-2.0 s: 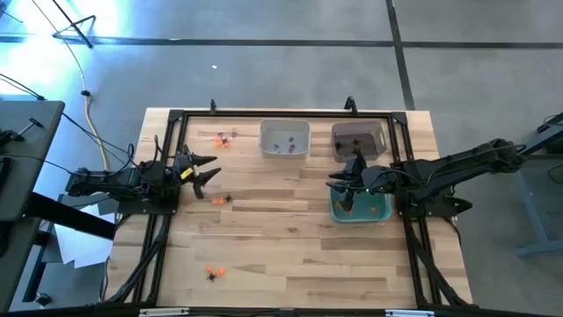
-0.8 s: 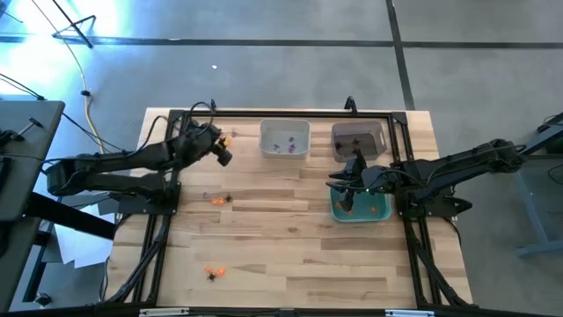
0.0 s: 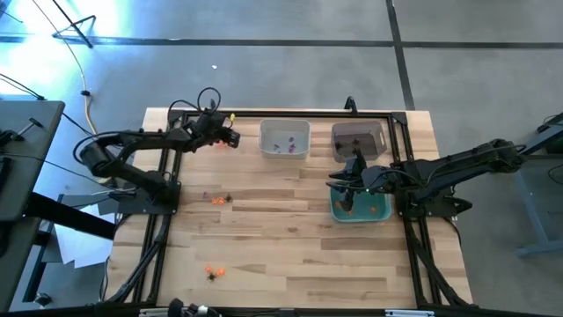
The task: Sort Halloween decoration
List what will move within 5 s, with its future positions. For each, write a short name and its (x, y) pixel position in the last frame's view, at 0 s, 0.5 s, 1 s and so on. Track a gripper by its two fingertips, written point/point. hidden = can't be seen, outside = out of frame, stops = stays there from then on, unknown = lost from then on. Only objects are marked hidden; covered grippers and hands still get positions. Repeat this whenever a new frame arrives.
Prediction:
robot's left gripper: (228, 129)/(234, 131) (227, 130)/(233, 133) (231, 131)/(237, 133) (232, 133)/(238, 135) (235, 133)/(235, 133) (237, 129)/(237, 129) (251, 120)/(251, 120) (271, 122)/(272, 122) (277, 132)/(277, 132) (273, 130)/(277, 133) (242, 123)/(246, 126)

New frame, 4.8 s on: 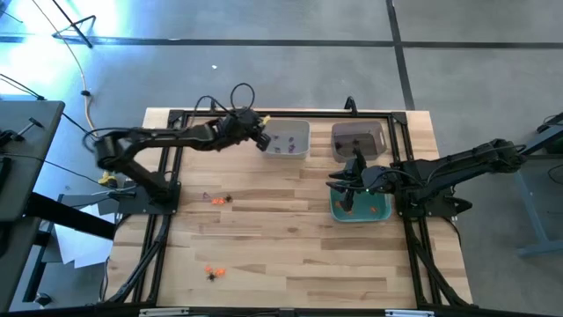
robot's left gripper: (261, 122)/(265, 125) (223, 130)/(227, 131) (219, 135)/(224, 136) (218, 132)/(223, 134) (218, 132)/(224, 134) (218, 131)/(223, 133) (221, 134)/(226, 136) (224, 135)/(226, 136) (226, 136)/(226, 136) (227, 132)/(228, 133) (241, 124)/(242, 125)

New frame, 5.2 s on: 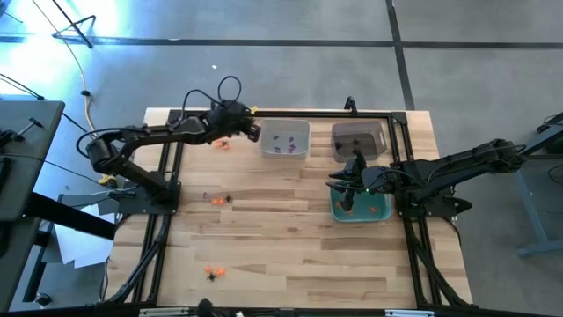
robot's left gripper: (254, 120)/(255, 120) (269, 122)/(269, 123) (268, 121)/(270, 123) (250, 121)/(252, 123) (227, 128)/(229, 129) (224, 136)/(227, 137) (223, 138)/(228, 140) (223, 142)/(229, 144) (226, 144)/(231, 146) (227, 144)/(232, 146) (227, 149)/(233, 151)

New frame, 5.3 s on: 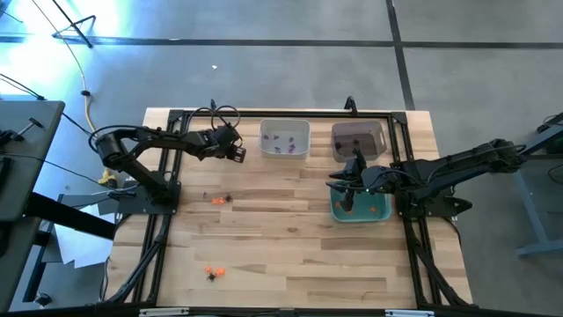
orange toy spider: hidden hidden hidden hidden hidden (281, 170) (308, 188) (335, 199) (343, 202) (347, 206) (351, 210)
robot's left gripper: (227, 150)/(233, 151) (231, 151)/(232, 151) (234, 147)/(234, 147) (245, 143)/(245, 143) (261, 149)/(261, 149) (281, 170)/(281, 170) (309, 186)/(309, 186) (335, 197)/(335, 198) (342, 201)/(342, 201) (342, 197)/(342, 203) (338, 193)/(340, 198)

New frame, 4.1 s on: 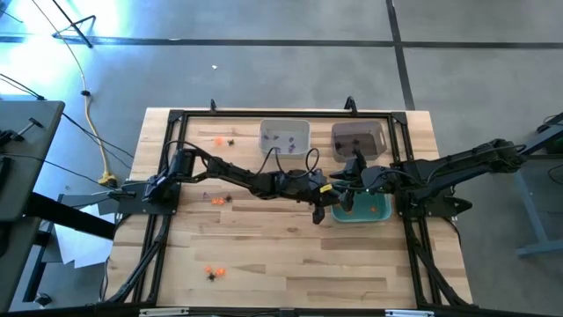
orange toy spider: (344, 203) (348, 207) (352, 211) (355, 215) stops
robot's left gripper: (342, 200)/(342, 201) (342, 197)/(342, 203) (335, 190)/(336, 194) (293, 163)/(295, 167) (244, 146)/(247, 148) (228, 136)/(231, 137) (227, 137)/(232, 139) (231, 141)/(237, 142) (228, 143)/(234, 144) (233, 143)/(236, 144) (238, 143)/(238, 143)

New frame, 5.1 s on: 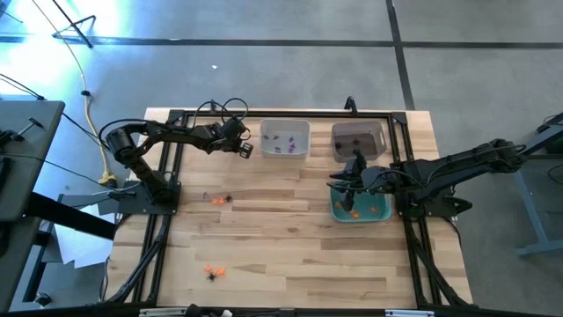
black toy spider: hidden hidden hidden hidden hidden hidden (332, 122) (335, 125) (339, 129) (340, 133) (340, 136)
robot's left gripper: (238, 143)/(238, 143) (241, 138)/(241, 138) (243, 132)/(243, 132) (260, 123)/(260, 123) (294, 117)/(294, 117) (317, 118)/(317, 118) (332, 121)/(332, 121) (338, 122)/(338, 122) (338, 128)/(338, 128) (339, 132)/(339, 132) (341, 136)/(341, 136)

